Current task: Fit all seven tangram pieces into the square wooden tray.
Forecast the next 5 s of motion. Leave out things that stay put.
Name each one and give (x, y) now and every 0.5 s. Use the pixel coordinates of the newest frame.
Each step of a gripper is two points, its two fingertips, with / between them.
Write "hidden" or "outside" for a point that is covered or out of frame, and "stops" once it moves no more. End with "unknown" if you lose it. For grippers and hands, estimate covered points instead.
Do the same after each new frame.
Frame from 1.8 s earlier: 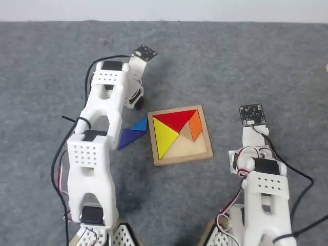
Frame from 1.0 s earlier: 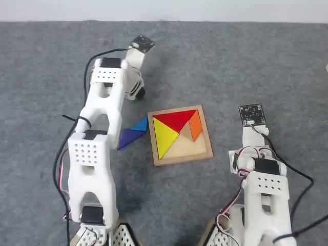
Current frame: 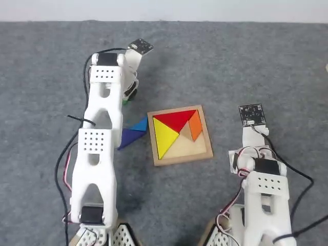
green square piece: (122, 96) (120, 96) (120, 96) (119, 96) (117, 96) (116, 98) (116, 103) (117, 103) (117, 104) (117, 107) (115, 123)
left gripper: (132, 98)/(116, 89) (122, 99)/(106, 88) (126, 100)/(110, 90) (124, 97)/(110, 89) (119, 92)/(106, 86) (112, 91)/(101, 85) (114, 100)/(100, 91) (120, 107)/(106, 94) (118, 112)/(109, 96) (117, 114)/(111, 98) (121, 124)/(117, 110)

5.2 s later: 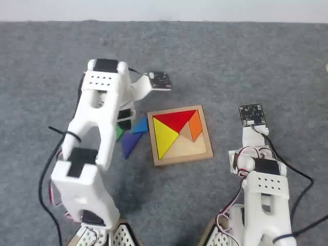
green square piece: (114, 133) (114, 133) (114, 133) (112, 133) (112, 132) (113, 133) (116, 134) (118, 127) (152, 132) (176, 137) (173, 132)
dark blue triangle: (130, 143) (130, 143) (130, 143) (131, 144) (131, 144) (131, 144) (137, 150) (140, 153) stops
left gripper: (125, 130)/(119, 116) (125, 134)/(111, 121) (121, 134)/(102, 122) (121, 137)/(103, 124) (120, 135)/(105, 125) (121, 131)/(110, 123) (123, 137)/(111, 127) (124, 131)/(112, 121) (159, 140)/(147, 127) (183, 144)/(171, 130) (177, 135)/(167, 124)
right gripper: (241, 165)/(251, 164) (241, 165)/(251, 164) (241, 165)/(251, 164) (241, 165)/(251, 164) (241, 165)/(251, 164) (241, 165)/(251, 164) (241, 165)/(251, 164) (241, 165)/(251, 164) (250, 165)/(260, 165) (257, 165)/(267, 166) (257, 165)/(267, 166)

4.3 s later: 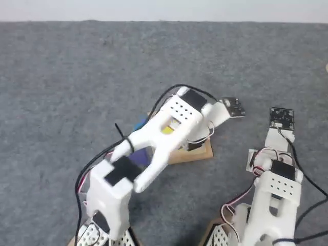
green square piece: (177, 138) (174, 134) (171, 129) (168, 125) (169, 127) (170, 129) (178, 141) (180, 145) stops
left gripper: (186, 148)/(173, 133) (179, 139)/(168, 127) (173, 130)/(164, 121) (167, 121)/(159, 115) (166, 122)/(159, 116) (165, 122)/(159, 118) (174, 131)/(168, 127) (176, 134)/(171, 130) (147, 111)/(140, 107) (142, 119)/(132, 113) (144, 136)/(133, 128)
right gripper: (257, 165)/(267, 166) (257, 165)/(267, 166) (257, 165)/(266, 166) (256, 165)/(266, 166) (256, 165)/(266, 166) (256, 165)/(266, 166) (256, 165)/(266, 166) (254, 164)/(264, 165) (253, 164)/(263, 165) (247, 164)/(257, 164) (240, 163)/(251, 162)

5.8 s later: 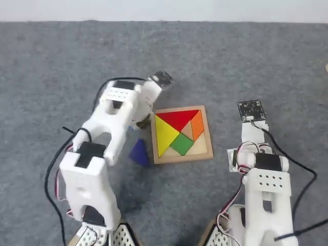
small light blue triangle: (136, 126) (145, 125) hidden (168, 151) (167, 152) (168, 150) (166, 144) (165, 142) (167, 146) (169, 150) (170, 152)
left gripper: (142, 128)/(133, 121) (149, 126)/(141, 118) (172, 161)/(166, 150) (171, 158)/(166, 147) (171, 160)/(165, 145) (170, 153)/(164, 139) (166, 138)/(161, 128) (164, 134)/(160, 126) (164, 138)/(160, 131) (164, 141)/(160, 135) (164, 144)/(161, 137)
right gripper: (240, 163)/(251, 162) (247, 161)/(257, 161) (261, 164)/(271, 166) (260, 164)/(270, 166) (260, 163)/(270, 166) (258, 163)/(268, 165) stops

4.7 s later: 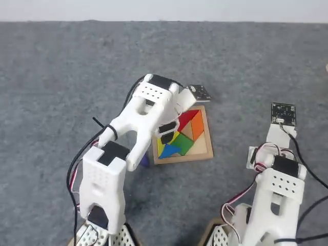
dark blue triangle: (140, 153) (140, 153) (140, 153) (140, 153) (140, 154) (140, 154) (137, 154) (133, 155) stops
left gripper: (164, 143)/(160, 136) (165, 145)/(161, 138) (169, 149)/(166, 142) (171, 152)/(168, 145) (162, 153)/(158, 145) (152, 154)/(148, 146) (133, 140)/(127, 134) (108, 118)/(99, 113) (42, 124)/(33, 125) (16, 137)/(8, 141) (16, 137)/(8, 141)
right gripper: (257, 162)/(267, 164) (257, 162)/(267, 164) (257, 162)/(267, 164) (257, 162)/(267, 164) (256, 162)/(266, 164) (255, 162)/(265, 163) (251, 159)/(261, 160) (246, 156)/(256, 155) (180, 151)/(193, 146) (131, 156)/(147, 152) (122, 155)/(143, 153)

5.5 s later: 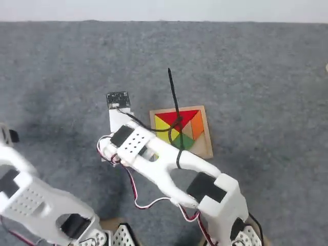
left gripper: (16, 137)/(8, 141) (16, 137)/(8, 141) (16, 137)/(8, 141) (16, 137)/(8, 141) (16, 137)/(8, 141) (16, 137)/(8, 141) (19, 136)/(10, 139) (23, 133)/(14, 137) (26, 131)/(17, 135) stops
right gripper: (118, 159)/(140, 155) (118, 159)/(139, 154) (119, 158)/(140, 155) (122, 157)/(140, 155) (125, 159)/(141, 156) (130, 149)/(145, 146) (150, 144)/(159, 145) (174, 141)/(174, 147) (198, 138)/(190, 150) (195, 136)/(187, 147) (191, 134)/(183, 144)

